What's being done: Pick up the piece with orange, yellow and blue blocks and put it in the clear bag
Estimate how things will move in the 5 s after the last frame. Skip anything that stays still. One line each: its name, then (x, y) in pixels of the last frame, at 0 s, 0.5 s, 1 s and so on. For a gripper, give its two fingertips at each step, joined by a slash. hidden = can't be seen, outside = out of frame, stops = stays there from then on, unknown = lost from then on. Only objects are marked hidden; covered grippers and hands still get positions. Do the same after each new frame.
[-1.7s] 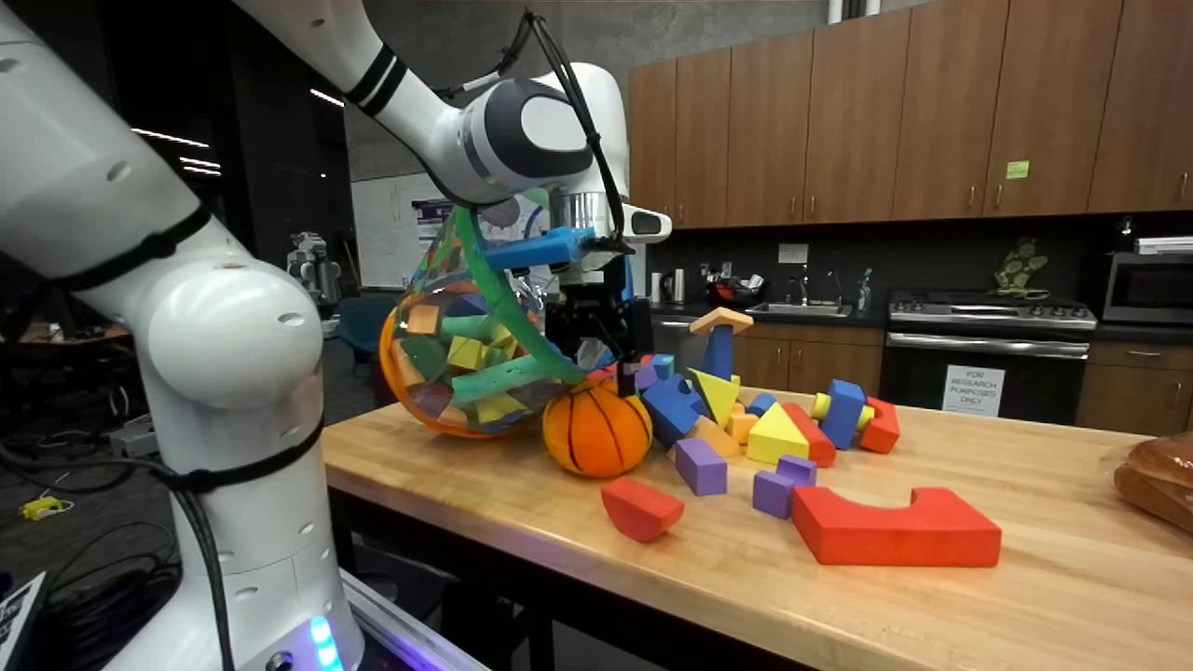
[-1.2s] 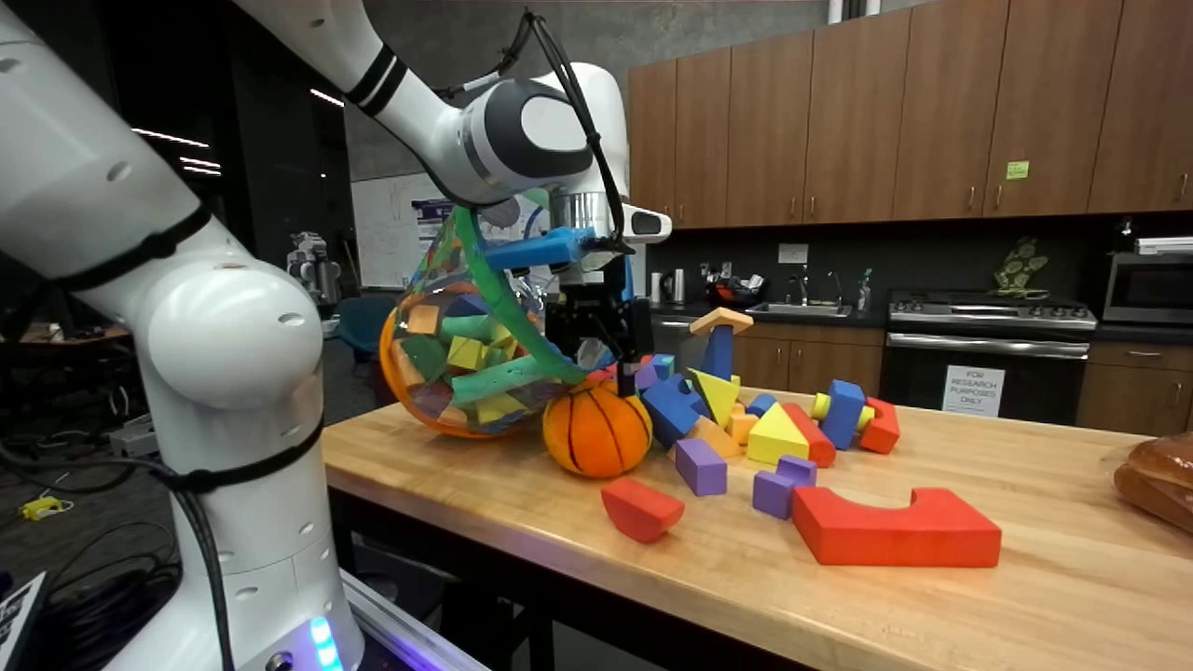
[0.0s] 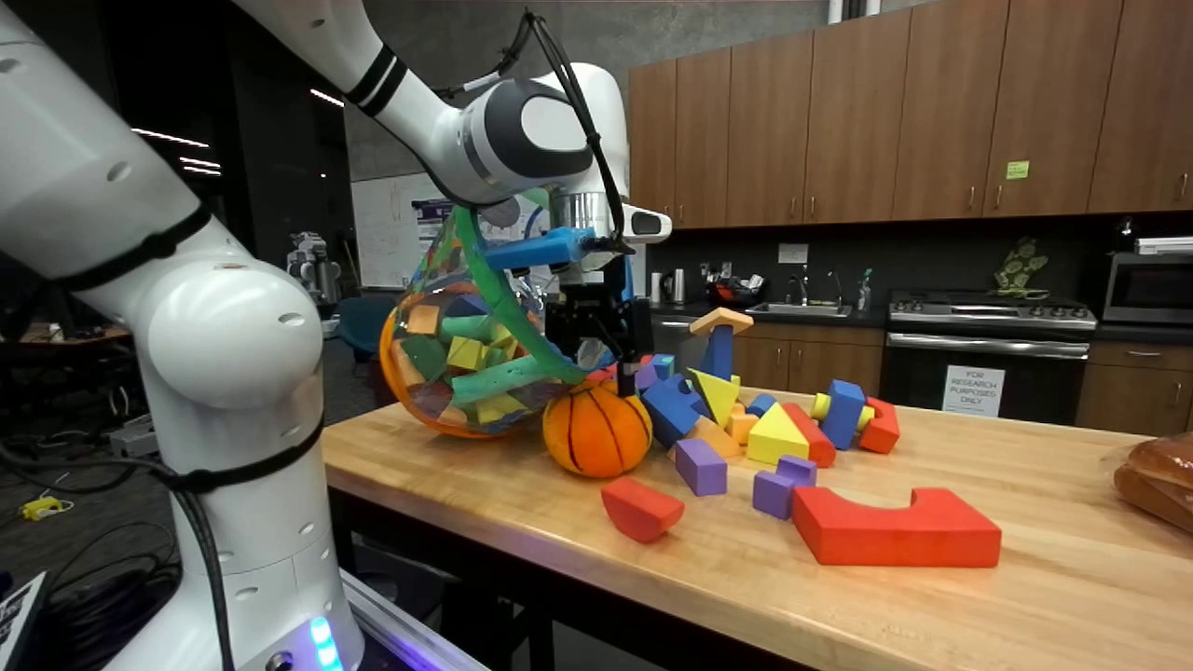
gripper: (625, 398)/(573, 390) (625, 398)/(573, 390) (625, 398)/(573, 390) (625, 398)/(573, 390) (625, 398)/(573, 390) (625, 398)/(573, 390) (625, 398)/(573, 390) (625, 398)/(573, 390) (625, 398)/(573, 390) (628, 390)/(575, 383) (651, 299)/(596, 303)

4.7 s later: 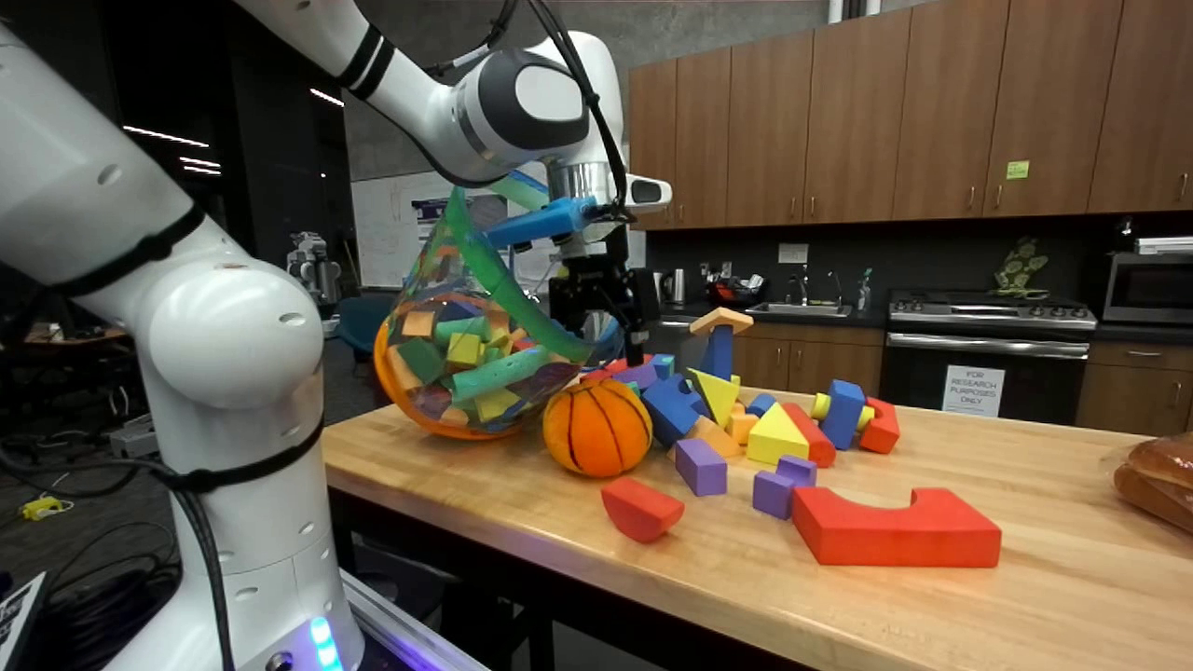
clear bag of blocks: (485, 324) (488, 352) (477, 376) stops
orange toy basketball: (596, 429) (612, 431) (643, 438) stops
gripper: (634, 369)/(580, 365) (660, 266)/(603, 274) (696, 189)/(632, 203) (723, 144)/(655, 161) (768, 191)/(694, 197) (847, 212)/(759, 221) (819, 254)/(739, 254) (801, 268)/(725, 266) (801, 268)/(726, 266) (800, 271)/(726, 269) (841, 281)/(765, 280)

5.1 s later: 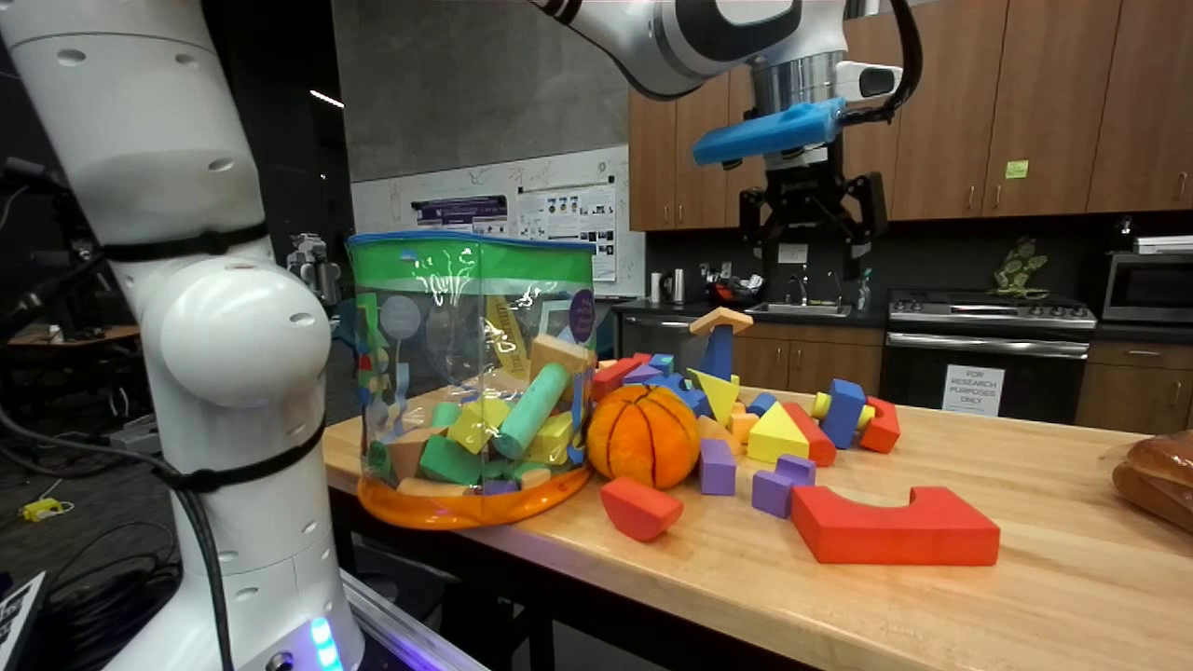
blue, yellow and orange block piece: (856, 417) (856, 417) (856, 417) (856, 417) (856, 417) (856, 417) (856, 417) (856, 417) (855, 417) (856, 417) (893, 414)
gripper: (849, 281)/(774, 279) (852, 267)/(782, 264) (852, 267)/(783, 265) (852, 267)/(783, 265) (837, 281)/(771, 277) (831, 348)/(770, 338) (874, 393)/(808, 380) (886, 387)/(821, 376) (876, 387)/(813, 377) (863, 407)/(807, 394) (876, 410)/(835, 401)

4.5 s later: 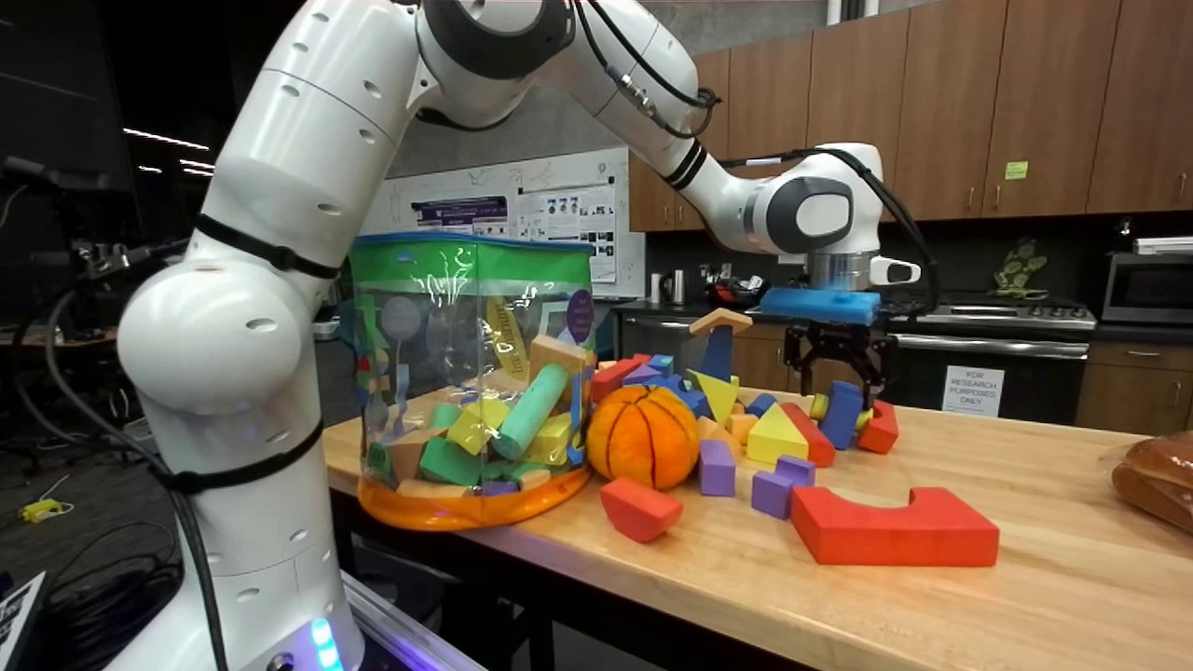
blue, yellow and orange block piece: (854, 417) (890, 414) (926, 410) (955, 328) (927, 246) (868, 199) (819, 170) (771, 140) (725, 125) (697, 111) (684, 98)
gripper: (864, 405)/(806, 393) (875, 410)/(832, 401) (922, 394)/(881, 388) (951, 304)/(915, 305) (923, 219)/(887, 227) (847, 172)/(816, 185) (792, 131)/(765, 150) (754, 116)/(730, 138) (706, 114)/(685, 139) (677, 101)/(660, 129) (660, 90)/(647, 120)

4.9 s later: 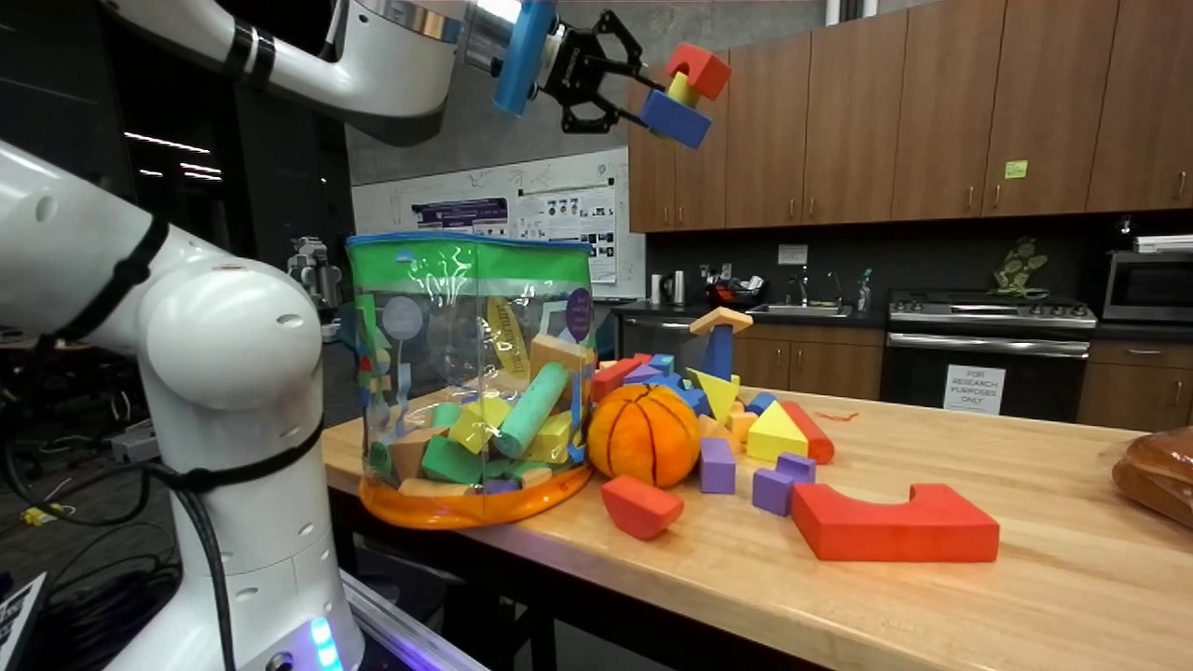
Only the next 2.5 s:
blue, yellow and orange block piece: (686, 97) (672, 103) (658, 109) (635, 111) (594, 103) (552, 96)
gripper: (663, 90)/(650, 120) (643, 110)/(626, 136) (647, 115)/(626, 139) (617, 96)/(597, 123) (566, 96)/(547, 120) (528, 80)/(506, 101)

